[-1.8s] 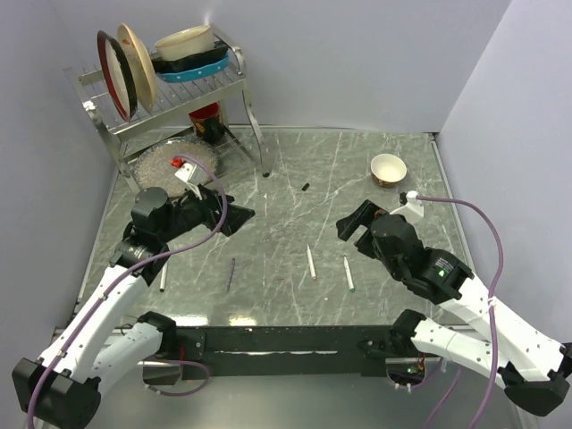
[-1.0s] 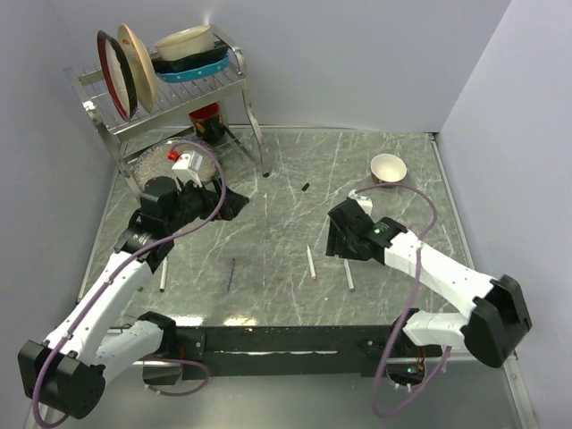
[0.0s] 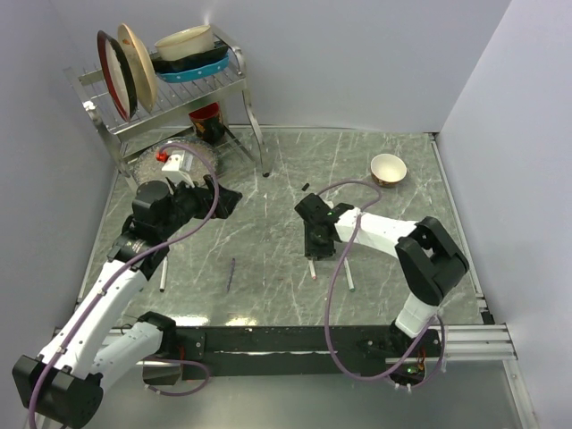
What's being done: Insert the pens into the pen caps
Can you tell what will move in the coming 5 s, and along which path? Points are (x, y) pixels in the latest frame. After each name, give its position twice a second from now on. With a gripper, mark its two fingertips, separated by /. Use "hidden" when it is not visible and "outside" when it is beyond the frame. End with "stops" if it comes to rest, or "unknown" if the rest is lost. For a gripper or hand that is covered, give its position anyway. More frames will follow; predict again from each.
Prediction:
white pen with orange tip: (311, 262) (310, 260) (298, 241) (291, 242) (284, 245) (263, 220) (245, 203) stops
robot's left gripper: (214, 192)/(240, 194) (220, 196)/(245, 200) (248, 248)/(260, 247) (281, 259)/(286, 257) (289, 255)/(289, 255) (285, 237)/(286, 237) (250, 214)/(250, 215) (245, 217)/(246, 217) stops
robot's right gripper: (310, 257)/(318, 257) (312, 255)/(312, 255) (299, 234)/(299, 234) (285, 237)/(285, 237) (283, 237)/(283, 237) (300, 212)/(312, 220) (392, 214)/(397, 224) (406, 222)/(417, 229) (393, 231)/(408, 228) (397, 238)/(409, 234) (396, 239)/(406, 235)

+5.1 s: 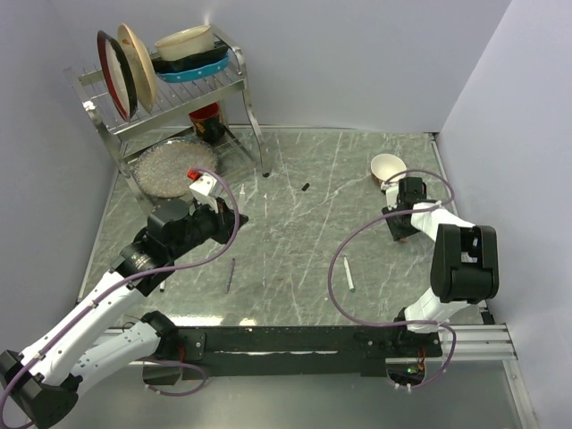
white pen with orange tip: (241, 206) (242, 206) (242, 206) (243, 206) (243, 206) (242, 206) (240, 205) (238, 205) (246, 213) (260, 226) (267, 231)
orange pen cap: (402, 239) (402, 239) hidden hidden (404, 238) (370, 234) (356, 234) (354, 234) (353, 236) (324, 224) (291, 207)
robot's left gripper: (245, 216)/(246, 216) (246, 216)/(247, 216) (246, 216)/(247, 216) (246, 216)/(247, 216) (246, 216)/(247, 217) (246, 216)/(247, 216) (244, 214)/(245, 215) (243, 214)/(243, 215) (250, 220)/(251, 221) (269, 241)/(269, 242) (275, 243)/(276, 243)
robot's right gripper: (397, 237)/(405, 235) (387, 234)/(392, 233) (394, 239)/(403, 236) (399, 239)/(409, 236) (400, 235)/(405, 233) (367, 229)/(370, 229) (352, 230)/(356, 229) (350, 231)/(355, 230) (351, 232)/(353, 231) (327, 220)/(328, 220) (282, 193)/(283, 193)

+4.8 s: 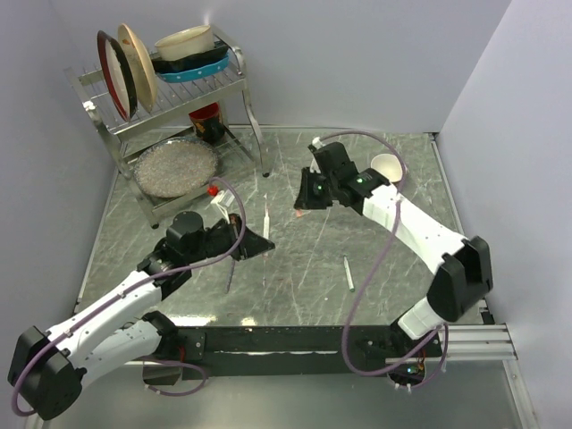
white pen with orange tip: (266, 230) (268, 232) (269, 232) (270, 236) (270, 238) (267, 241) (264, 244) (264, 245) (266, 247) (271, 252) (275, 256)
orange pen cap: (299, 213) (282, 201) (272, 200) (271, 211) (272, 217) (270, 219) (267, 223) (267, 224) (269, 227) (275, 233) (281, 238)
robot's left gripper: (273, 244)/(273, 244) (276, 245)/(276, 245) (276, 244)/(277, 244) (276, 246)/(277, 246) (277, 252)/(278, 252) (274, 254)/(274, 254) (271, 257)/(271, 258) (271, 257)/(271, 258) (271, 258)/(271, 258) (273, 264)/(273, 265) (278, 266)/(279, 266)
robot's right gripper: (297, 205)/(299, 206) (278, 186)/(279, 187) (271, 194)/(272, 195) (271, 203)/(273, 203) (275, 214)/(277, 214) (277, 213)/(287, 213) (266, 216)/(275, 215) (261, 217)/(270, 216) (261, 218)/(263, 218) (268, 228)/(270, 227) (276, 231)/(278, 231)

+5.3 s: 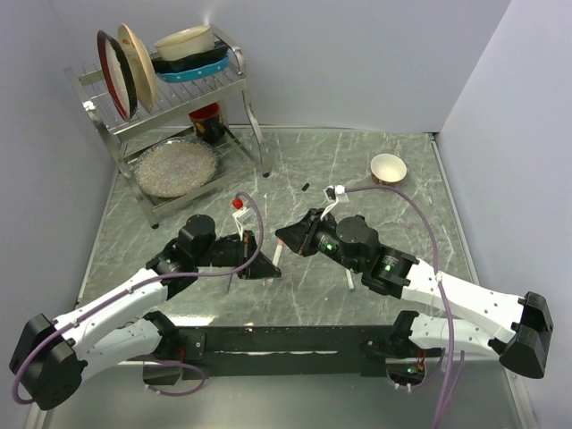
white pen with orange tip: (276, 258) (273, 261) (271, 256) (265, 253) (257, 246) (252, 246) (267, 273) (296, 285) (298, 276) stops
orange pen cap: (282, 240) (280, 242) (276, 238) (267, 232) (263, 228) (252, 226) (264, 251) (294, 265) (297, 258) stops
robot's left gripper: (279, 269)/(280, 270) (276, 269)/(276, 270) (274, 266)/(274, 266) (272, 263)/(272, 263) (261, 254)/(261, 255) (258, 251)/(258, 252) (253, 230)/(255, 235) (237, 221)/(250, 225) (213, 241)/(234, 234) (202, 242)/(223, 232) (210, 234)/(231, 227)
robot's right gripper: (276, 235)/(278, 235) (275, 238)/(277, 238) (273, 235)/(274, 234) (262, 230)/(263, 229) (261, 232)/(262, 231) (240, 224)/(242, 224) (257, 243)/(258, 243) (292, 266)/(294, 266) (295, 255)/(302, 255) (322, 242)/(333, 242) (344, 270)/(353, 269)

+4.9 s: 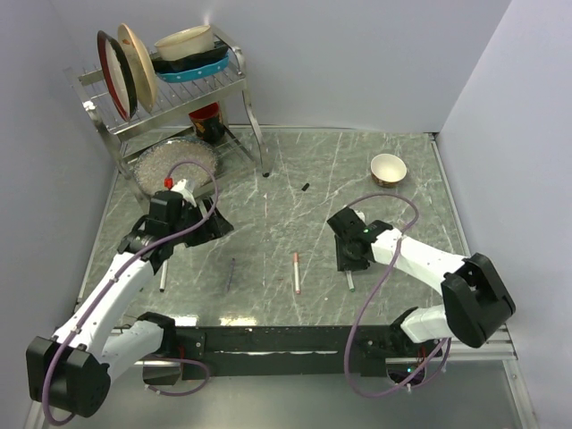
white pen with green tip: (349, 273) (348, 273) (320, 260) (296, 254) (288, 256) (287, 259) (285, 257) (290, 254) stops
robot's left gripper: (210, 234)/(231, 227) (215, 235)/(234, 229) (236, 238)/(251, 231) (265, 243)/(278, 239) (282, 245)/(290, 243) (291, 243)/(291, 243) (290, 239)/(290, 239) (259, 224)/(274, 211) (148, 256)/(148, 236) (131, 283)/(127, 264) (134, 291)/(131, 273)
robot's right gripper: (343, 269)/(352, 268) (346, 272)/(350, 272) (332, 266)/(334, 266) (292, 250)/(294, 250) (284, 254)/(286, 254) (280, 263)/(285, 262) (276, 264)/(278, 264) (281, 261)/(283, 261) (292, 263)/(294, 263) (289, 262)/(291, 261) (286, 263)/(289, 263)

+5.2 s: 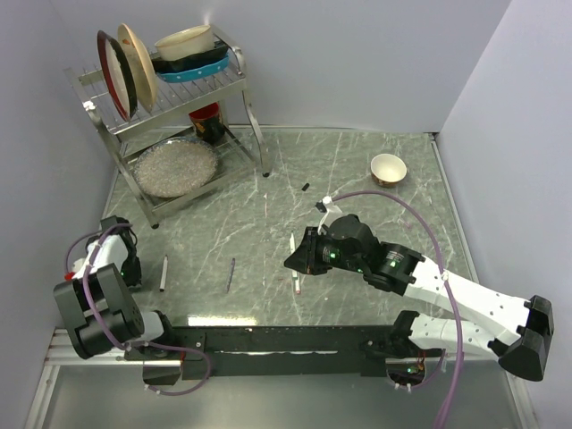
white pen with green tip: (293, 255) (301, 253) (326, 247) (346, 245) (363, 241) (368, 240) stops
robot's left gripper: (134, 291)/(133, 280) (133, 285)/(133, 285) (190, 206)/(190, 206) (249, 233)/(249, 233) (261, 265)/(261, 265) (269, 261)/(266, 280) (261, 198)/(279, 227) (264, 209)/(290, 209) (257, 249)/(270, 230) (257, 271)/(263, 261) (256, 277)/(261, 269)
robot's right gripper: (286, 262)/(288, 262) (289, 260)/(291, 259) (315, 251)/(317, 250) (334, 248)/(336, 248) (352, 242)/(354, 242) (354, 242)/(356, 242) stops

